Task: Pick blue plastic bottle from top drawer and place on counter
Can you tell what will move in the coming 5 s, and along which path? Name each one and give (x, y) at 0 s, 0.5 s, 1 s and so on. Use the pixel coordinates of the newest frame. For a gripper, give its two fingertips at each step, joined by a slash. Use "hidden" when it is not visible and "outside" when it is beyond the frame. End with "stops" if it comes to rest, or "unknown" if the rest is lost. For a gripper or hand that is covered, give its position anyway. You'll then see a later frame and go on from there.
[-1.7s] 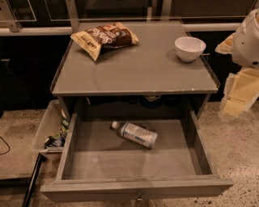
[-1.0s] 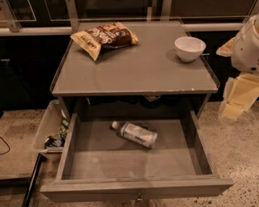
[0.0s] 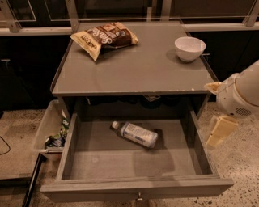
robot gripper with yellow fingers: (206, 86)/(208, 147) (201, 93)/(202, 150) (191, 101)/(190, 156) (180, 108)/(175, 162) (169, 114)/(161, 163) (159, 116)/(153, 163) (149, 118)/(146, 163) (146, 118)/(144, 162) (144, 122)/(141, 157) (142, 126)/(139, 149) (142, 126)/(140, 145)

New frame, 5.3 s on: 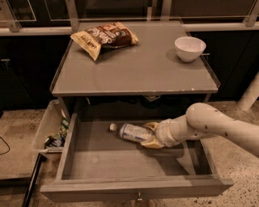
clear plastic bottle with blue and white label: (134, 133) (137, 138) (142, 130) (149, 116) (152, 108) (154, 101) (155, 89) (151, 68) (148, 54) (145, 50) (145, 52)
robot gripper with yellow fingers: (143, 125)/(141, 144) (146, 128)/(147, 148) (153, 121)/(154, 142) (160, 106)/(161, 128) (165, 97)/(167, 120) (167, 89)/(170, 113) (168, 76)/(171, 101) (164, 56)/(166, 80) (159, 42)/(161, 65) (157, 40)/(156, 60) (156, 43)/(155, 62)

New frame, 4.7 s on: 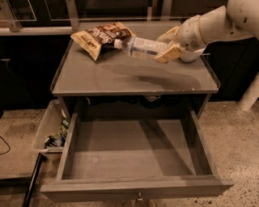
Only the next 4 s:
clear plastic bottle with blue and white label: (144, 49) (145, 53) (145, 58) (145, 62) (147, 65) (146, 63) stops
robot gripper with yellow fingers: (156, 40)/(155, 59) (157, 45)/(155, 63) (157, 49)/(156, 67) (157, 53)/(156, 70) (159, 55)/(158, 72) (158, 54)/(156, 70) stops

